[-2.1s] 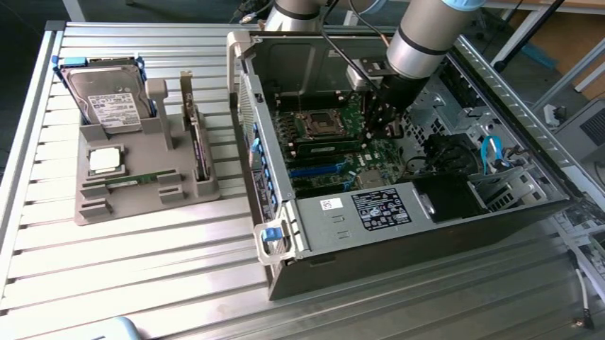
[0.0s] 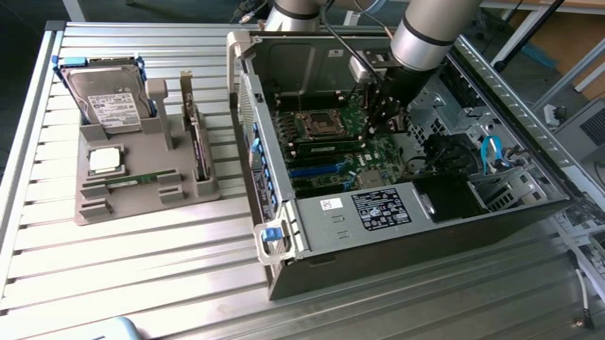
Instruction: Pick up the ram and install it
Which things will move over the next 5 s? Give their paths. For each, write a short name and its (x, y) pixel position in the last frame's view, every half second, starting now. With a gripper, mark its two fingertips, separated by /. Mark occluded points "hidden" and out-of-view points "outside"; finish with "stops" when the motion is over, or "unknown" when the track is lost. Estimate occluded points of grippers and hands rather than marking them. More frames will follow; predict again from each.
gripper: (363, 185)/(363, 185) (364, 182)/(364, 182) (364, 180)/(364, 181) (364, 180)/(364, 181) (363, 180)/(363, 181) (359, 180)/(359, 180) (353, 180)/(353, 180) (347, 180)/(347, 180) (341, 180)/(341, 180) (333, 179)/(333, 180) (327, 179)/(327, 180)

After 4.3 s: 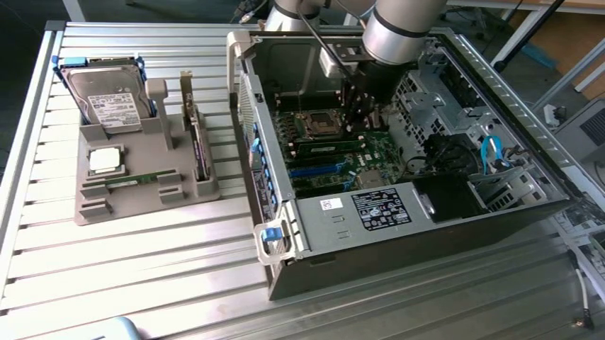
gripper: (336, 180)/(336, 180) (329, 179)/(329, 180) (324, 179)/(324, 180) (318, 179)/(318, 179) (312, 179)/(312, 179) (306, 179)/(306, 179) stops

